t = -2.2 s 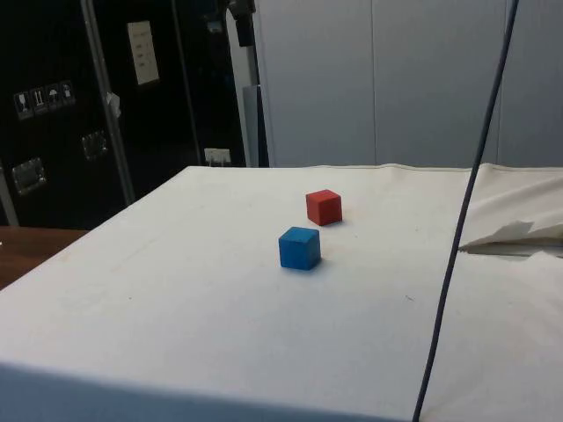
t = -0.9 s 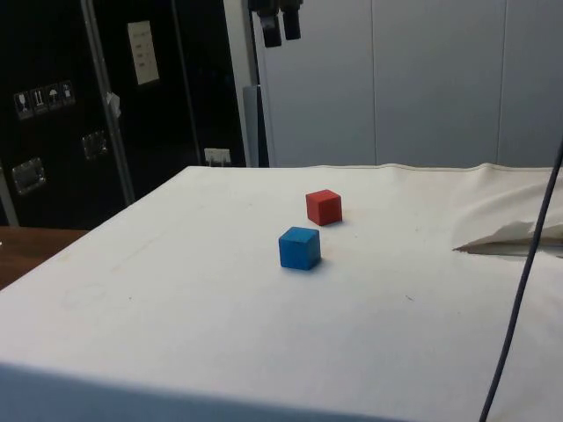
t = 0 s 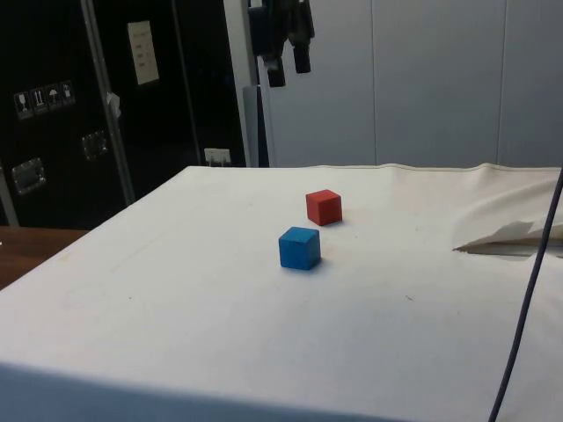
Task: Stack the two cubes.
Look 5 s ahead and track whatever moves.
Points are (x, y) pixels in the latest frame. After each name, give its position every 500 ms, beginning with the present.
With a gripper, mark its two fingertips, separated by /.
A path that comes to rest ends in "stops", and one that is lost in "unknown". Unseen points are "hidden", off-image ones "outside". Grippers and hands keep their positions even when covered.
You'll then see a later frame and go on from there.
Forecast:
blue cube: (300, 248) (300, 248) (300, 248) (300, 248) (300, 248) (300, 248) (300, 248) (300, 248) (300, 248) (299, 250) (294, 230)
black robot gripper: (277, 85)/(304, 71) (278, 113)/(303, 96) (276, 150)/(300, 131) (278, 185)/(302, 164) (285, 217)/(306, 193) (286, 235)/(307, 211) (284, 251)/(306, 226) (288, 268)/(309, 242) (288, 268)/(308, 242) (292, 267)/(304, 246) (289, 246)/(300, 227)

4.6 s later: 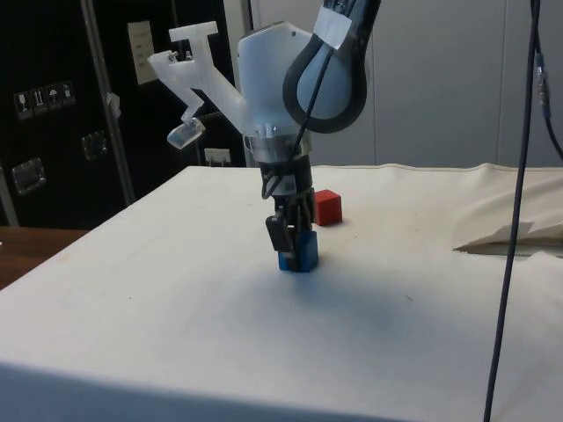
blue cube: (298, 251) (293, 225) (295, 209) (298, 193) (303, 179) (314, 171) (318, 171) (319, 172) (320, 183) stops
black robot gripper: (293, 266)/(304, 247) (288, 241)/(299, 222) (291, 224)/(301, 206) (294, 207)/(304, 190) (299, 193)/(309, 177) (310, 185)/(320, 171) (314, 184)/(324, 171) (315, 185)/(325, 171) (316, 196)/(326, 182) (314, 200)/(328, 182) (312, 193)/(328, 175)

